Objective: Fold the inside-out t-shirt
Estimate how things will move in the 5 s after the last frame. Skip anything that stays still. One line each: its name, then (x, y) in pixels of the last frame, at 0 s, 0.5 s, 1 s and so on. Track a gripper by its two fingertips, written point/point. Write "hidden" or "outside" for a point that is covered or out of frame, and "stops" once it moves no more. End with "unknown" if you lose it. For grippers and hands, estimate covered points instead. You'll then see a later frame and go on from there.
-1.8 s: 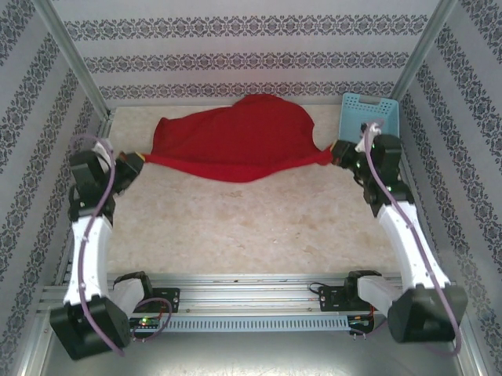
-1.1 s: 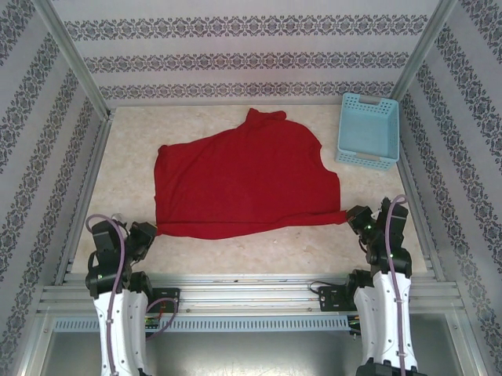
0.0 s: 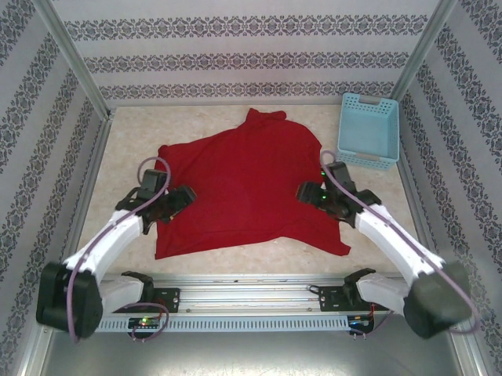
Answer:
robot's left gripper: (176, 210)/(191, 197) (183, 215)/(200, 202) (159, 148)/(179, 136) (160, 148)/(175, 142) (161, 151)/(167, 148) (149, 157)/(151, 155) (157, 148)/(165, 143) (164, 146)/(170, 143) (164, 149)/(169, 147) (168, 146)/(168, 146) (155, 126)/(155, 126)
robot's right gripper: (303, 193)/(321, 199) (293, 210)/(312, 216) (288, 172)/(309, 178) (277, 157)/(296, 161) (294, 166)/(309, 172) (302, 175)/(316, 183) (302, 179)/(316, 187) (301, 180)/(316, 187) (303, 180)/(318, 187) (305, 181)/(320, 189) (302, 200)/(318, 207)

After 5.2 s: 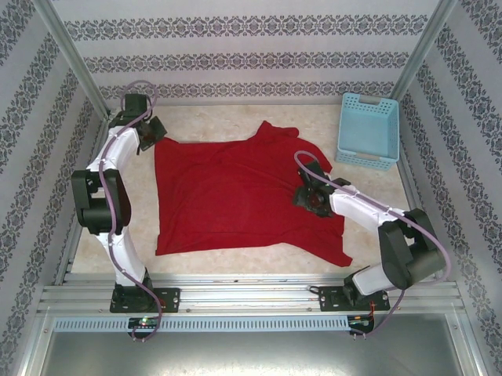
red t-shirt: (252, 195) (256, 198) (260, 203) (260, 203) (260, 204) (258, 211) stops
robot's left gripper: (157, 136)/(157, 136) (176, 170)/(176, 170) (180, 213)/(180, 212) (180, 210)/(180, 210) (176, 209)/(176, 208) (168, 215)/(168, 215) (161, 229)/(173, 220) (171, 221)/(181, 217) (173, 215)/(173, 215) (169, 216)/(170, 216) (168, 216)/(168, 216)
robot's right gripper: (299, 200)/(316, 206) (294, 129)/(310, 134) (287, 123)/(302, 127) (284, 134)/(294, 136) (294, 128)/(295, 128) (324, 175)/(324, 176) (327, 204)/(337, 209) (324, 196)/(335, 201) (319, 201)/(331, 206) (299, 198)/(309, 199) (324, 194)/(335, 197)

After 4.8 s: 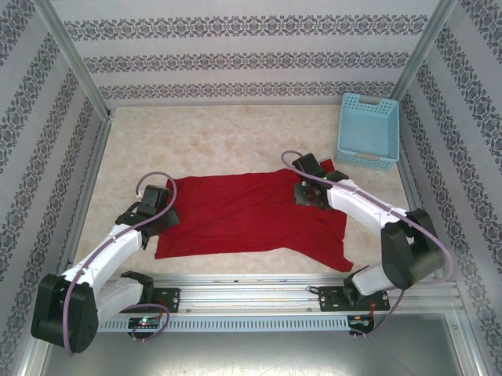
red t-shirt: (257, 213) (257, 213) (257, 213) (257, 213) (257, 213) (255, 201) (253, 189) (252, 180) (256, 189) stops
robot's left gripper: (169, 217)/(169, 216) (168, 216)/(168, 216) (168, 217)/(168, 217) (168, 217)/(168, 217) (166, 205)/(166, 205) (148, 171)/(148, 171) (148, 129)/(149, 129) (155, 116)/(155, 116) (161, 137)/(170, 128) (169, 139)/(178, 131) (178, 132)/(183, 129)
robot's right gripper: (300, 196)/(312, 196) (330, 215)/(337, 219) (322, 213)/(328, 218) (330, 205)/(331, 205) (339, 190)/(339, 190) (358, 152)/(358, 152) (348, 96)/(348, 96) (335, 78)/(336, 78) (319, 89)/(319, 89) (315, 87)/(316, 88) (314, 94)/(315, 94)

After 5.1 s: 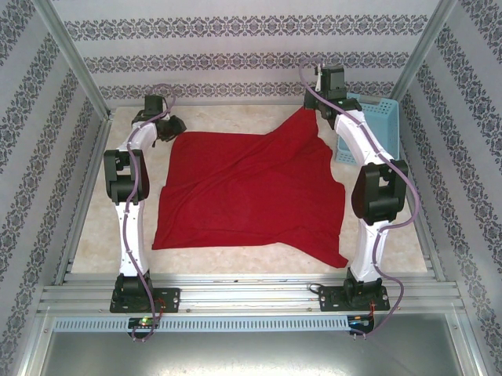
red t-shirt: (256, 190) (252, 183) (248, 177) (243, 169) (230, 154) (239, 162) (249, 169) (242, 183) (239, 179) (242, 159) (256, 184)
robot's left gripper: (178, 131)/(182, 129) (180, 132)/(180, 131) (162, 118)/(162, 118) (153, 108)/(153, 108) (127, 80)/(127, 80) (85, 84)/(85, 84) (50, 84)/(50, 84) (119, 113)/(119, 113) (142, 128)/(142, 128) (117, 94)/(117, 94) (146, 146)/(146, 146)
robot's right gripper: (314, 94)/(315, 94) (317, 94)/(318, 94) (329, 82)/(330, 82) (329, 80)/(330, 80) (344, 69)/(344, 69) (397, 64)/(398, 65) (475, 49)/(476, 49) (348, 40)/(348, 40) (298, 68)/(299, 68) (353, 47)/(354, 47) (351, 108)/(351, 108)

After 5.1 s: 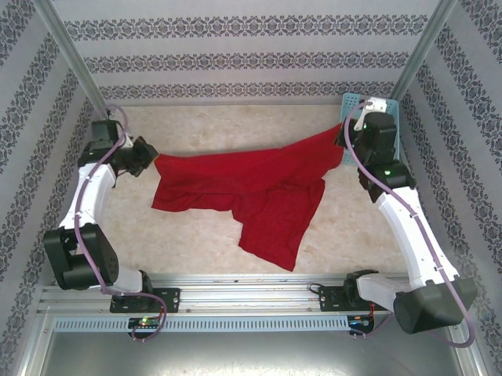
red t-shirt: (259, 191) (262, 196) (263, 197) (264, 197) (264, 197) (258, 187) (254, 178) (260, 182) (251, 193) (246, 200) (239, 172)
robot's left gripper: (156, 154)/(156, 154) (172, 179)/(176, 176) (167, 187)/(175, 180) (172, 191)/(177, 187) (175, 187)/(176, 187) (162, 155)/(162, 155) (85, 116)/(85, 116) (45, 102)/(45, 102) (130, 114)/(130, 114) (153, 132)/(153, 132) (140, 100)/(140, 100)
robot's right gripper: (349, 120)/(350, 120) (355, 136)/(355, 136) (353, 136)/(353, 137) (352, 137)/(352, 137) (352, 137)/(353, 137) (360, 129)/(360, 129) (425, 81)/(425, 81) outside (350, 58)/(350, 58) (299, 83)/(299, 83) (300, 65)/(301, 65)

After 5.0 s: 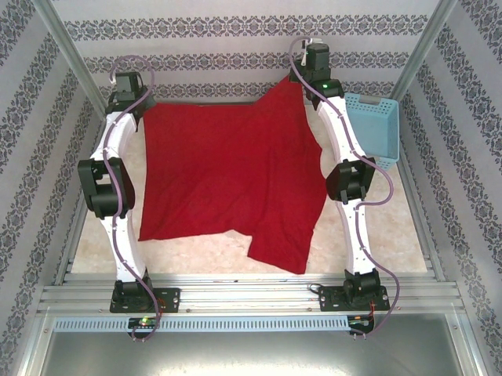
red t-shirt: (239, 172) (238, 178) (239, 186) (239, 190) stops
robot's left gripper: (140, 100)/(140, 100) (148, 119)/(148, 119) (140, 133)/(140, 133) (140, 147)/(140, 147) (139, 167)/(143, 162) (143, 143)/(151, 135) (161, 154)/(169, 145) (143, 159)/(156, 146) (137, 222)/(152, 208) (140, 233)/(149, 225) (149, 224)/(150, 223)
robot's right gripper: (300, 65)/(301, 65) (296, 84)/(296, 84) (313, 111)/(313, 111) (316, 139)/(316, 139) (309, 166)/(316, 169) (296, 129)/(310, 134) (297, 142)/(308, 149) (301, 140)/(315, 147) (293, 192)/(311, 195) (291, 218)/(310, 219) (291, 250)/(310, 251)

